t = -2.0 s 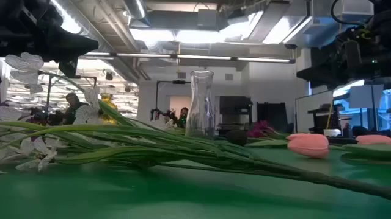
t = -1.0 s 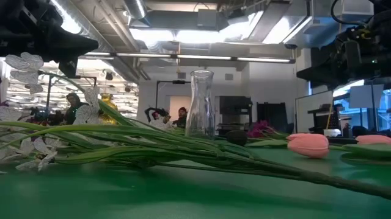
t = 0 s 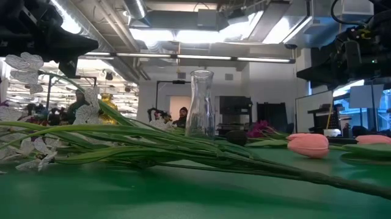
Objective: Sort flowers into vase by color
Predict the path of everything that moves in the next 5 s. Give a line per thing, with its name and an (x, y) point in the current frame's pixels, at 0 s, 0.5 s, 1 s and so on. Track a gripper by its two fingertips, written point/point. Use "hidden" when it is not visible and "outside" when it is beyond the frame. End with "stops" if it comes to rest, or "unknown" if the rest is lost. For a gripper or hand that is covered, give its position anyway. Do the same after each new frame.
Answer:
robot's right gripper: (292, 74)/(292, 74) (292, 74)/(292, 74) (292, 74)/(292, 74) (292, 74)/(292, 74) (292, 74)/(292, 74) (292, 74)/(292, 74) (292, 74)/(292, 74) (292, 74)/(292, 74) (292, 74)/(292, 74) (292, 70)/(292, 71) (295, 41)/(295, 41)

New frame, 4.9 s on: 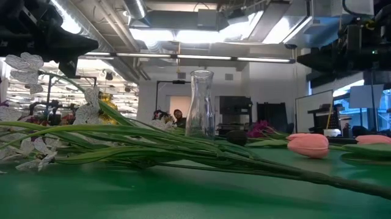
dark rose with long green stem: (275, 142) (275, 142) (275, 142) (275, 142) (275, 142) (275, 142) (276, 141) (255, 71) (250, 24) (214, 21) (206, 37)
robot's right gripper: (293, 54)/(293, 55) (305, 5)/(305, 6) (275, 58)/(275, 59) (277, 95)/(277, 100) (284, 130)/(282, 132) (284, 142)/(282, 141) (282, 140)/(282, 140) (245, 64)/(245, 64) outside outside outside

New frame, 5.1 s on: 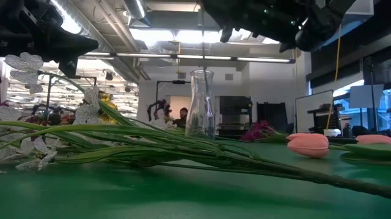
dark rose with long green stem: (204, 40) (197, 49) (206, 52) (211, 52) (215, 52) stops
purple flower sprig: (274, 134) (274, 134) (274, 134) (274, 134) (274, 134) (274, 134) (270, 109) (263, 69) (256, 28) (238, 6) (217, 7)
robot's right gripper: outside (193, 4)/(191, 19) (212, 17)/(209, 31) (257, 72)/(262, 75) (281, 109)/(291, 107) (288, 131)/(298, 129) (283, 140)/(290, 140) (273, 121)/(274, 121) (249, 42)/(249, 43) outside outside

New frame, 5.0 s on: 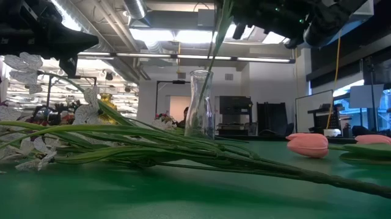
purple flower sprig: (217, 7) (211, 15) (209, 29) (208, 47) stops
robot's left gripper: (96, 39)/(96, 39) (96, 39)/(96, 39) (96, 39)/(96, 39) (96, 39)/(96, 39) (96, 38)/(96, 38) (96, 37)/(96, 37) (96, 37)/(96, 37) (98, 24)/(97, 24) (104, 25)/(103, 17) (50, 71)/(52, 67) (60, 107)/(64, 106)
robot's right gripper: outside (203, 5)/(203, 6) (198, 20)/(197, 23) (199, 30)/(196, 42) (210, 39)/(206, 54) (216, 46)/(212, 59) (238, 44)/(235, 56) (258, 33)/(257, 47) (263, 24)/(262, 39) stops

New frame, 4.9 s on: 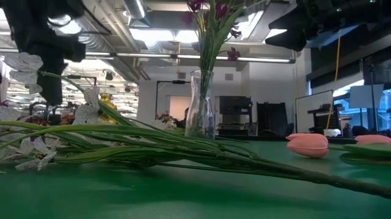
dark rose with long green stem: hidden hidden hidden hidden hidden hidden hidden hidden (111, 80) (109, 37) hidden
robot's left gripper: (57, 104)/(60, 102) (75, 117)/(81, 115) (72, 138)/(77, 139) (77, 132)/(82, 130) (84, 125)/(89, 124) (82, 125)/(87, 124) (66, 138)/(71, 138) (72, 140)/(73, 140) (98, 103)/(98, 103) (126, 29)/(126, 29) outside
robot's right gripper: (264, 23)/(262, 38) (264, 24)/(262, 39) (262, 36)/(260, 50) (260, 40)/(258, 53) (260, 40)/(258, 53) (260, 40)/(258, 53) (260, 40)/(258, 52) (259, 38)/(257, 51) (259, 37)/(257, 50) (258, 33)/(256, 46) outside

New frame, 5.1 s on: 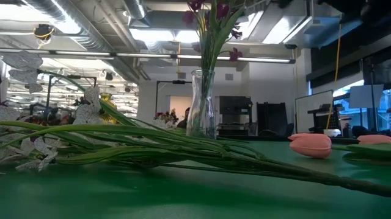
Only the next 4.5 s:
dark rose with long green stem: hidden hidden hidden hidden hidden hidden (202, 15) (203, 21) (203, 30) (205, 40)

